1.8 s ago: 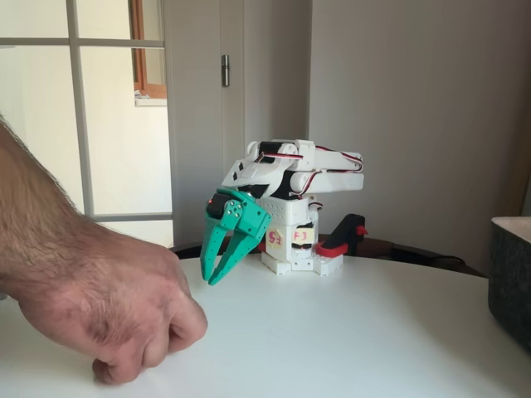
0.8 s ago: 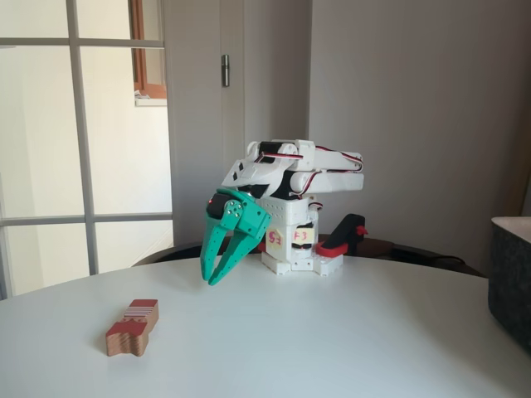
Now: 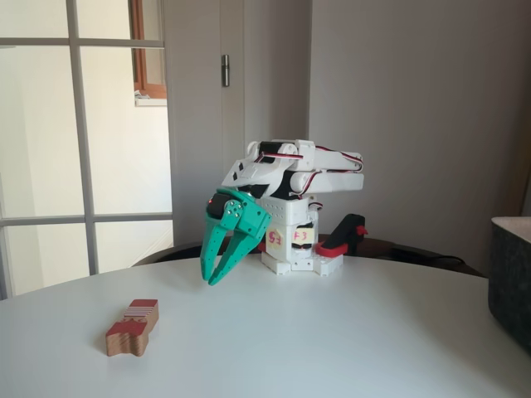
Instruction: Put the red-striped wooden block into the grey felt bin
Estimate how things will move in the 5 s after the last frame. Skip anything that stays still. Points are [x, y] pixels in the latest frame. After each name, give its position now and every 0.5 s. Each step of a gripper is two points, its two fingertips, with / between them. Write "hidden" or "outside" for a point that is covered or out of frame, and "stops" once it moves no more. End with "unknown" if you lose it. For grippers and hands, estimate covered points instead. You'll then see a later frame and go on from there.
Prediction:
green robot gripper: [206, 279]/[211, 284] [205, 277]/[210, 282] [193, 245]/[198, 250] [183, 138]/[186, 150] [164, 116]/[179, 128] [134, 189]/[176, 196] [104, 263]/[174, 264] [117, 300]/[191, 295] [103, 316]/[179, 309] [101, 332]/[166, 325] [119, 336]/[160, 332]

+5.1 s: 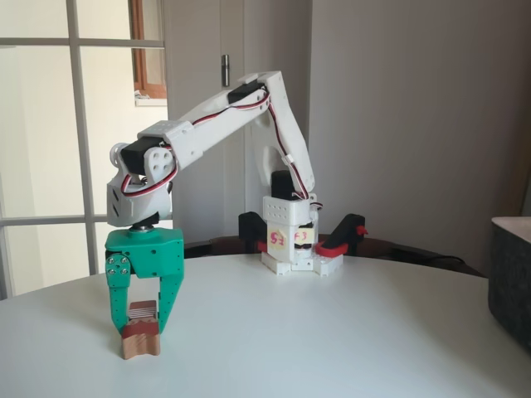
red-striped wooden block: [141, 329] [87, 312] [88, 167] [348, 59] hidden hidden hidden hidden hidden hidden hidden
green robot gripper: [122, 336]/[159, 332] [66, 319]/[108, 313] [56, 168]/[109, 182] [323, 55]/[366, 74] outside outside outside [529, 129]/[529, 168] [336, 110]/[349, 137] [185, 147]/[197, 156] [171, 172]/[178, 179]

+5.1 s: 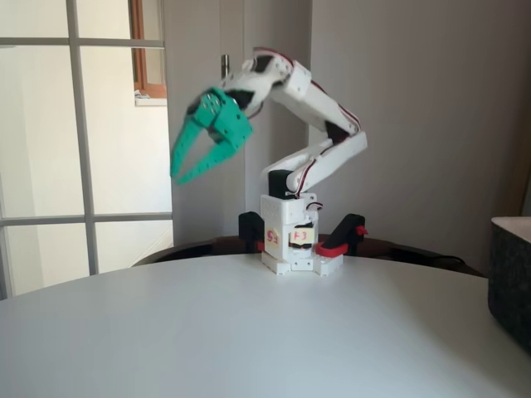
green robot gripper: [173, 176]/[178, 182] [200, 253]/[206, 258] [209, 279]/[216, 284] [210, 281]/[217, 285] stops

